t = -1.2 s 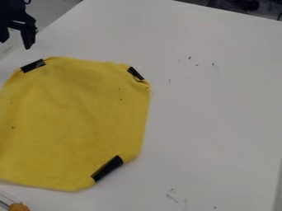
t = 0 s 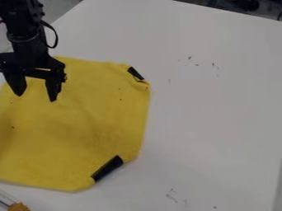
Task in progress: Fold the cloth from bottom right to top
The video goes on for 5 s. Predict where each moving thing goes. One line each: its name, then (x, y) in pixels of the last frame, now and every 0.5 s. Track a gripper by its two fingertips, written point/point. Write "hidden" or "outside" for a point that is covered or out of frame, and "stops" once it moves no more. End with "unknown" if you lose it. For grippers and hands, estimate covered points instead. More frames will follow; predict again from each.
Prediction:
yellow cloth with black taped corners: (69, 122) (69, 122) (69, 122) (69, 122) (69, 122) (70, 122) (69, 116) (67, 104) (66, 95) (67, 92) (67, 92)
black robot gripper: (19, 96)/(53, 101) (45, 128)/(79, 135) (69, 149)/(104, 159) (86, 166)/(122, 179) (97, 174)/(122, 185) (101, 172)/(114, 177) (101, 143)/(107, 144) (95, 105)/(101, 106) (91, 80)/(96, 81) (86, 71)/(96, 74) (76, 55)/(99, 67)

